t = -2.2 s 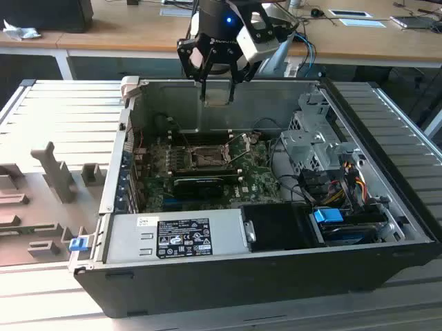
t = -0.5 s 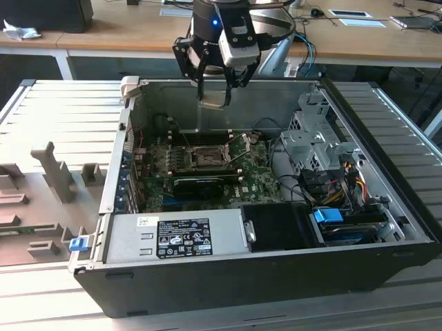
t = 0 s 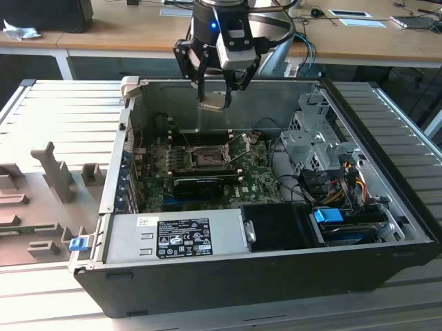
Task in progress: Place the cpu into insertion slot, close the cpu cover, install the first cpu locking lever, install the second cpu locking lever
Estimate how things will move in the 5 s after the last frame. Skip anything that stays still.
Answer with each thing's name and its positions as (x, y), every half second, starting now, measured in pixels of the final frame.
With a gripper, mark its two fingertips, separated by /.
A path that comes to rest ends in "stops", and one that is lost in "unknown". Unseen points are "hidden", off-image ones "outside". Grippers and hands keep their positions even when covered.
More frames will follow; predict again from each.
square silver CPU: (213, 102) (214, 104) (214, 106) (214, 109) (214, 110) (215, 112) stops
gripper: (226, 106)/(203, 101) (226, 108)/(204, 102) (226, 109)/(204, 103) (227, 113)/(206, 105) (227, 117)/(207, 109) (227, 118)/(207, 110) stops

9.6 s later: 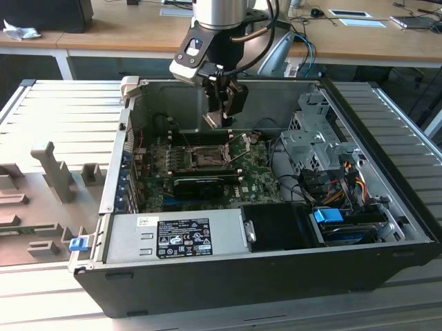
square silver CPU: (218, 119) (218, 119) (218, 120) (218, 120) (218, 121) (218, 122) (218, 124) (218, 125) (217, 127) (215, 131) (213, 135)
gripper: (225, 127)/(215, 114) (225, 128)/(215, 114) (225, 128)/(215, 115) (225, 129)/(216, 115) (224, 129)/(216, 116) (224, 130)/(217, 116) (223, 132)/(217, 118) (223, 133)/(218, 119) (222, 137)/(218, 122) (221, 141)/(218, 127) (218, 145)/(216, 130)

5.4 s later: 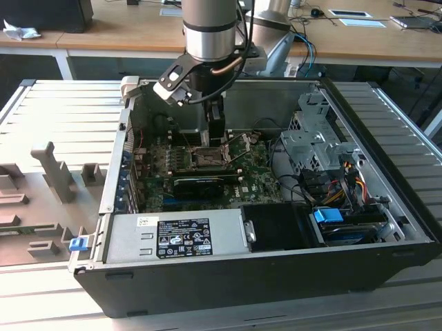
square silver CPU: (212, 138) (210, 141) (209, 144) (208, 146) (208, 149) (208, 152) stops
gripper: (214, 147)/(212, 132) (212, 150)/(210, 135) (212, 152)/(210, 138) (210, 155)/(209, 141) (210, 159)/(208, 145) (209, 161)/(207, 147) (209, 163)/(207, 149) stops

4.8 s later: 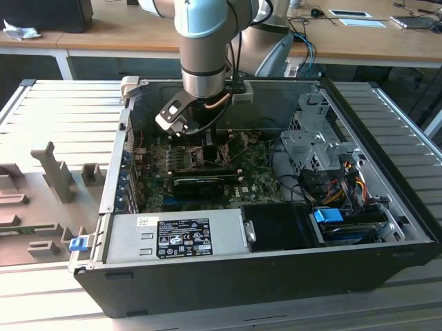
gripper: (209, 165)/(208, 151) (210, 166)/(208, 150) (210, 164)/(208, 148) (209, 159)/(208, 153) (209, 155)/(209, 154) (209, 154)/(209, 154) (211, 154)/(211, 154) stops

